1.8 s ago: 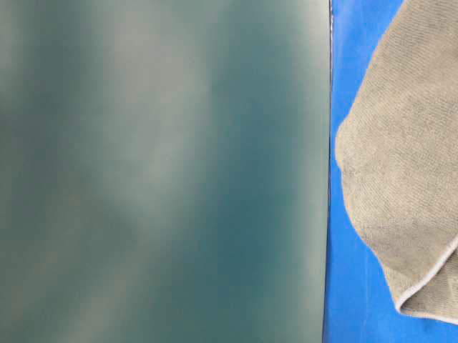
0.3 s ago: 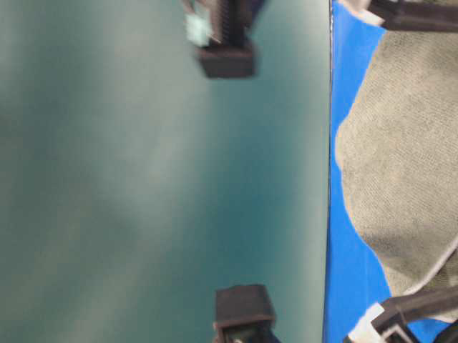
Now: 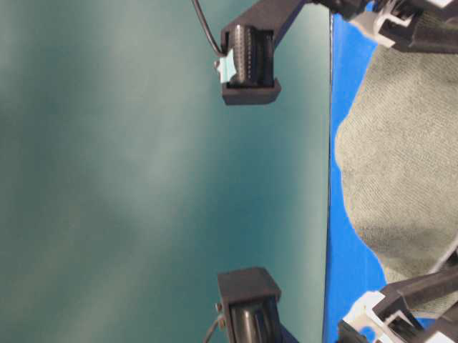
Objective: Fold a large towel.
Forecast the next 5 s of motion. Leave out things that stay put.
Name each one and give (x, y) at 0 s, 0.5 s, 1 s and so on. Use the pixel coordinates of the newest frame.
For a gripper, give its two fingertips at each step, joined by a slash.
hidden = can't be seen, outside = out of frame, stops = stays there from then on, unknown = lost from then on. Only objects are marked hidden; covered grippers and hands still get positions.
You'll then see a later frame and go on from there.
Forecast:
large beige towel: (408, 161) (404, 175) (251, 164) (231, 167) (211, 170) (218, 171) (262, 171) (303, 171) (363, 170) (411, 169) (413, 168)
left gripper: (457, 270)/(457, 280) (431, 336)/(434, 342) outside outside outside outside outside outside outside outside outside
right gripper: (457, 49)/(457, 37) (425, 50)/(431, 39) (5, 10)/(7, 4) outside outside outside outside outside outside outside outside

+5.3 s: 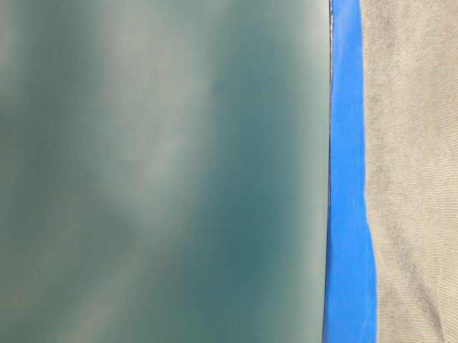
large beige towel: (414, 168) (414, 168) (414, 168) (414, 168) (406, 170) (347, 173) (276, 181) (247, 199) (229, 169) (229, 51) (321, 91)
right gripper: outside outside outside (380, 18)/(383, 10) (355, 13)/(358, 7) (248, 16)/(251, 10) outside outside (145, 120)/(149, 115) (137, 62)/(140, 57) outside

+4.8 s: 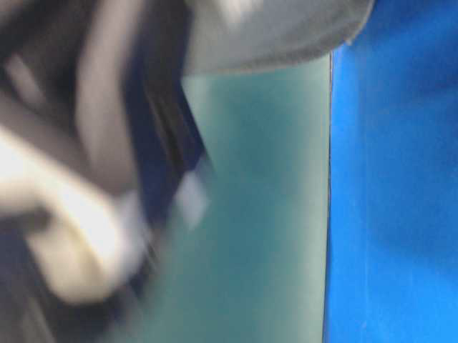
large beige towel: (268, 32) (388, 164) (394, 164) (404, 160) (404, 157) (404, 157) (400, 156) (381, 149) (364, 144) (365, 150) (403, 159)
left gripper: outside outside outside outside outside (239, 253)/(246, 258) (322, 215)/(325, 220) (290, 215)/(293, 220) (258, 219)/(262, 224) (253, 252)/(260, 259) outside
right gripper: outside (252, 177)/(256, 171) (265, 190)/(269, 184) (253, 176)/(257, 170) (200, 117)/(204, 112) (257, 79)/(262, 74) (340, 106)/(344, 101) (305, 105)/(309, 99) (272, 104)/(276, 98) (288, 88)/(293, 82) (349, 49)/(357, 41)

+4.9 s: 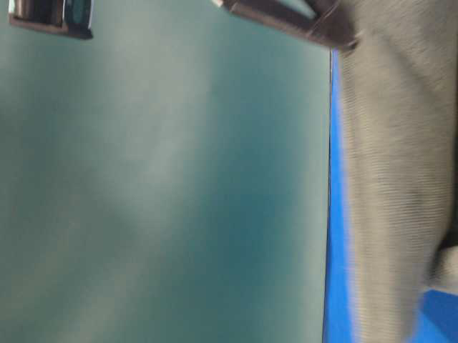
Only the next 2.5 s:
large beige towel: (399, 157) (418, 166) (427, 170) stops
right gripper: (349, 49)/(357, 41) outside outside (311, 25)/(321, 16) outside outside

